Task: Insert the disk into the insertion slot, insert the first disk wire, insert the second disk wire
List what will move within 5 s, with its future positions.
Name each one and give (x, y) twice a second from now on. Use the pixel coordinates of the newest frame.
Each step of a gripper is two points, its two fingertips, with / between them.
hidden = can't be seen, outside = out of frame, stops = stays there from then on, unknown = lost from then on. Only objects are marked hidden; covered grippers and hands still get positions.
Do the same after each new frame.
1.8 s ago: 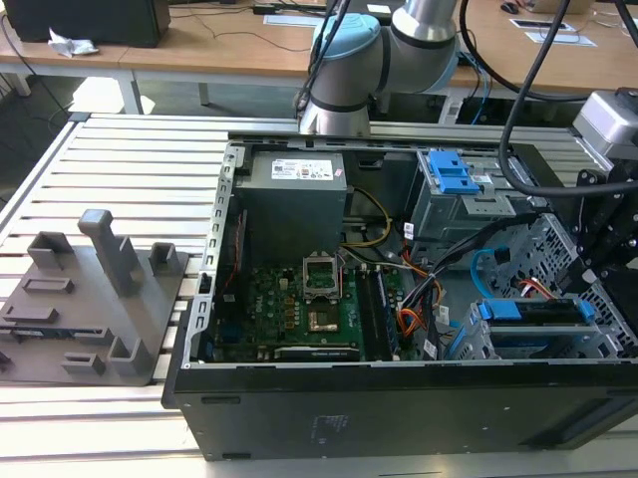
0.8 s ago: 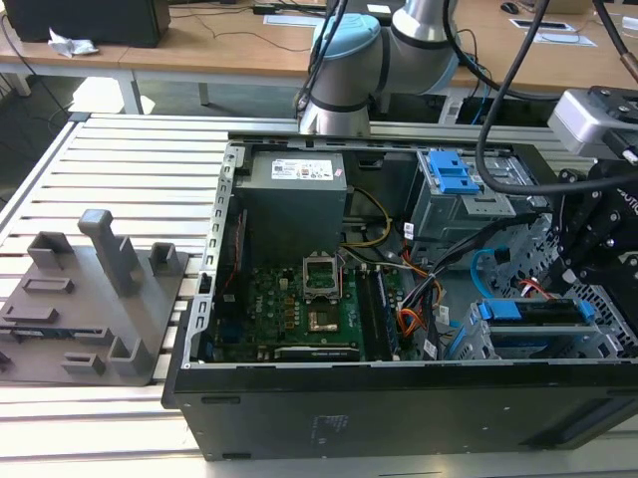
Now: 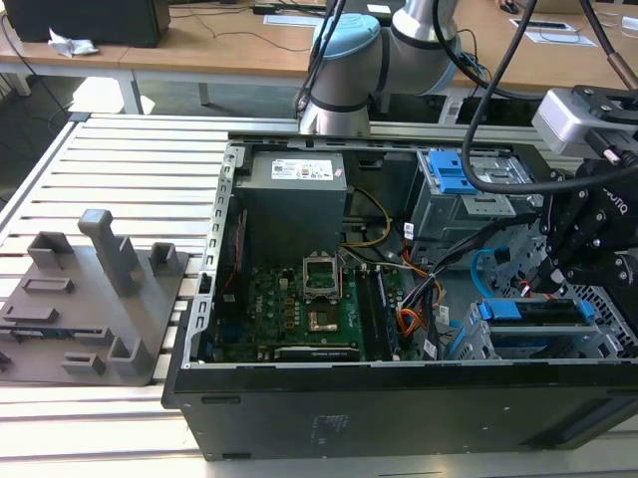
gripper: (545, 286)/(545, 287) (545, 286)/(545, 287) (544, 286)/(545, 287) (540, 277)/(549, 295) (535, 268)/(544, 285) (530, 259)/(538, 275) (529, 258)/(538, 275) (524, 252)/(533, 267) (518, 241)/(527, 256) (510, 241)/(519, 256) (499, 245)/(509, 260)

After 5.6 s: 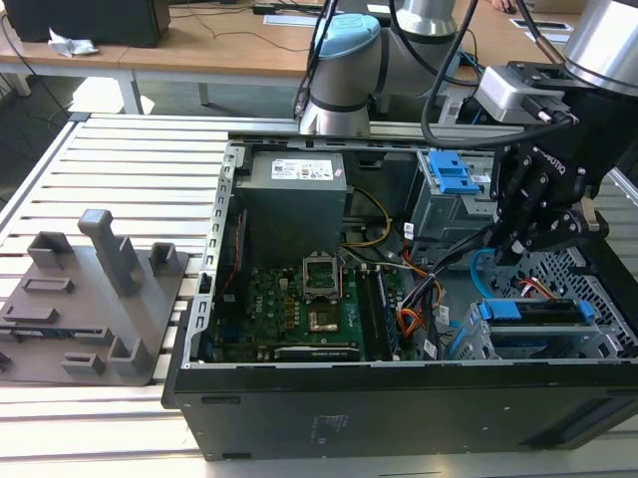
blue SATA data cable: (483, 269) (485, 269) (485, 269) (489, 273) (496, 277) (501, 277) (506, 278) (508, 278) stops
gripper: (498, 248)/(507, 263) (501, 253)/(504, 258) (501, 253)/(504, 258) (505, 261)/(508, 266) (519, 281)/(523, 286) (530, 284)/(534, 289) (537, 291)/(541, 296) (541, 293)/(544, 298) (542, 294)/(546, 299) stops

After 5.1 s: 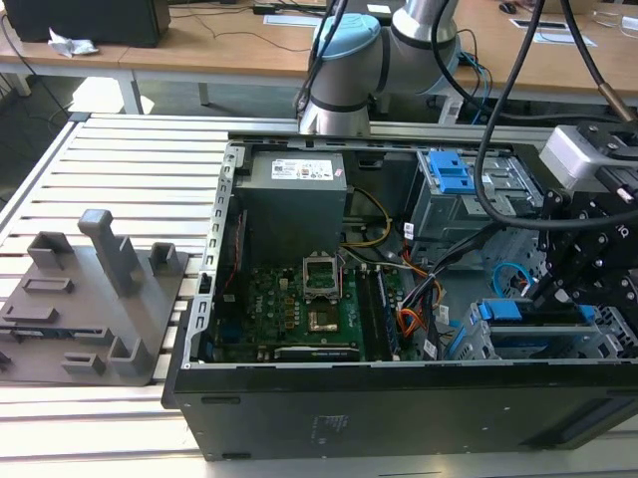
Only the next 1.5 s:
gripper: (547, 299)/(550, 304) (546, 300)/(549, 306) (544, 297)/(551, 309) (553, 284)/(561, 296)

